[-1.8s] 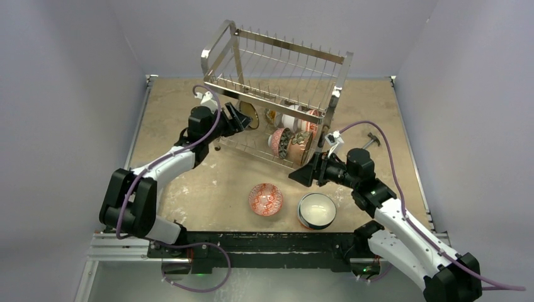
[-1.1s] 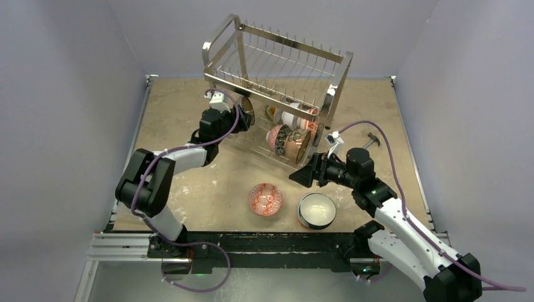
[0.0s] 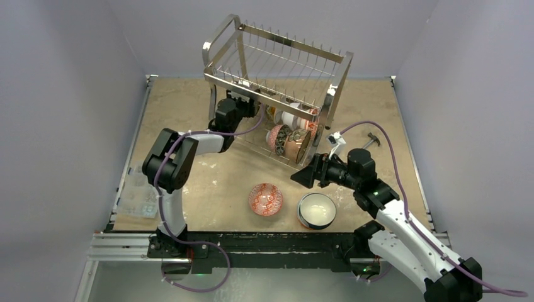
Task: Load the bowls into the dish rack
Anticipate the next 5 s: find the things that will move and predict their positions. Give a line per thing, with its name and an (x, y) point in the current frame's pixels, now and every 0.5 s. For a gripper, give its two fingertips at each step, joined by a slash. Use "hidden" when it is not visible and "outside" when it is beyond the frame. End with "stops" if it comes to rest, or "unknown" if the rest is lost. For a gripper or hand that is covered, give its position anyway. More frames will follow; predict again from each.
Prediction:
dark bowl with tan interior: (252, 105) (258, 104) hidden (240, 110) hidden (244, 109) (250, 118) (264, 143) (277, 169) (286, 183) (288, 182)
robot's left gripper: (244, 96)/(255, 99) (248, 95)/(248, 95) (244, 95)/(244, 95) (246, 98)/(246, 98) (237, 119)/(257, 121) (237, 125)/(250, 115) (238, 120)/(239, 119) (234, 132)/(235, 132) (253, 161)/(254, 160) (273, 181)/(274, 181) (274, 169)/(279, 169)

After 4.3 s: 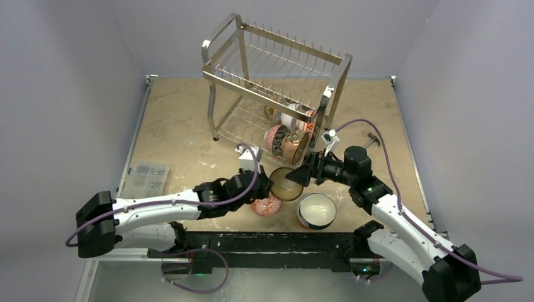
dark bowl with tan interior: (285, 184) (287, 182) (290, 181) (291, 180) (290, 181) (290, 181) (289, 180) (289, 178) (285, 175) (265, 153) (247, 128)
robot's left gripper: (271, 180)/(272, 181) (273, 175)/(273, 175) (263, 167)/(284, 167) (278, 186)/(293, 182) (286, 189)/(298, 185) (289, 189)/(297, 185) (286, 187)/(293, 183) (284, 185)/(293, 181) (282, 185)/(291, 181) (259, 167)/(268, 162) (239, 130)/(249, 127)

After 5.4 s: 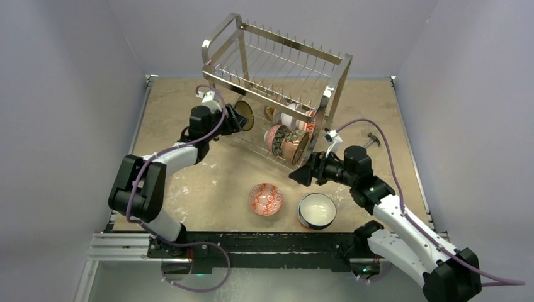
dark bowl with tan interior: (242, 116) (248, 114) (251, 113) (249, 121) (269, 156) (285, 177) (288, 179) (288, 179) (274, 162) (249, 135) (244, 129)
robot's left gripper: (236, 121)/(247, 119) (242, 116)/(255, 118) (240, 104)/(242, 104) (235, 111)/(236, 111) (260, 144)/(261, 144) (274, 160)/(278, 162) (262, 159)/(282, 161) (281, 182)/(294, 180) (279, 183)/(287, 180) (241, 140)/(252, 137) (237, 131)/(251, 133)

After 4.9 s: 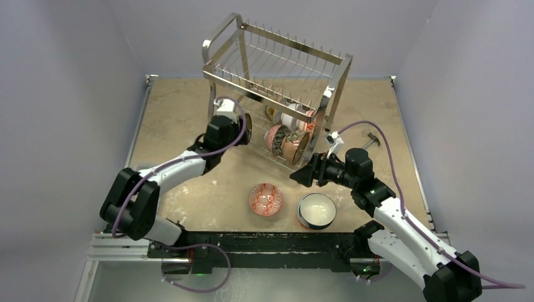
dark bowl with tan interior: (242, 128) (250, 131) (256, 138) (265, 153) (282, 176) (287, 182) (282, 176) (261, 147) (260, 136) (260, 126) hidden
robot's left gripper: (234, 130)/(248, 131) (236, 124)/(237, 124) (226, 123)/(227, 123) (261, 156)/(263, 157) (269, 164)/(281, 168) (268, 167)/(286, 168) (284, 188)/(293, 187) (253, 150)/(264, 148) (234, 133)/(247, 137) (236, 122)/(248, 126) (239, 104)/(250, 108)
robot's right gripper: (290, 175)/(302, 172) (291, 175)/(302, 172) (290, 174)/(303, 170) (286, 174)/(296, 169) (291, 177)/(291, 177) (294, 177)/(294, 177) (293, 176)/(294, 175) (288, 174)/(300, 170) stops

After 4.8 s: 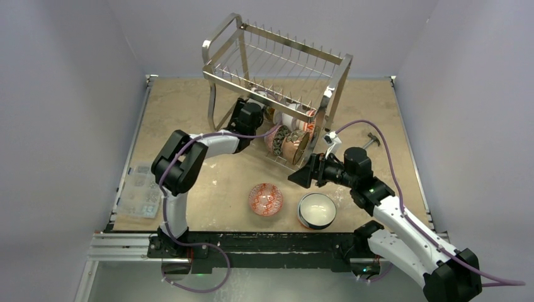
dark bowl with tan interior: hidden hidden (261, 107) (257, 105) (249, 102) (247, 102) stops
red patterned bowl: (265, 199) (265, 199) (265, 199) (265, 199) (265, 199) (265, 199) (265, 199) (269, 197) (277, 193) (283, 191) (286, 189)
robot's left gripper: (238, 110)/(250, 114) (240, 98)/(251, 102) (243, 95)/(254, 101) (237, 92)/(256, 100) (227, 91)/(249, 97) (228, 123)/(251, 130) (230, 169)/(251, 170) (246, 202)/(257, 200) (262, 195)/(262, 195) (274, 185)/(275, 185) (264, 175)/(287, 180)
robot's right gripper: (289, 176)/(301, 173) (289, 177)/(301, 172) (289, 176)/(301, 172) (288, 176)/(301, 173) (289, 176)/(301, 172) (289, 175)/(302, 169) (289, 174)/(303, 168) (287, 177)/(300, 173) (286, 181)/(297, 177) (286, 182)/(291, 179) (290, 183)/(291, 183)

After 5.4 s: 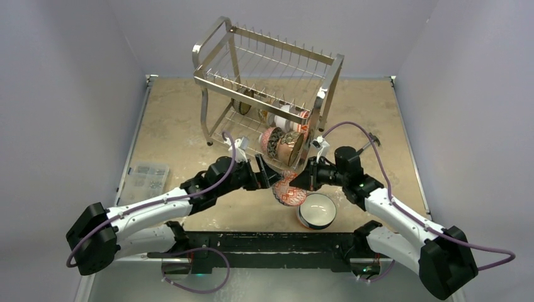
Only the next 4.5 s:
robot's left gripper: (266, 178)/(283, 177) (283, 199)/(293, 194) (287, 199)/(294, 195) (286, 196)/(293, 192) (285, 194)/(290, 191) (280, 193)/(283, 191) (278, 185)/(286, 182) (284, 194)/(291, 188) stops

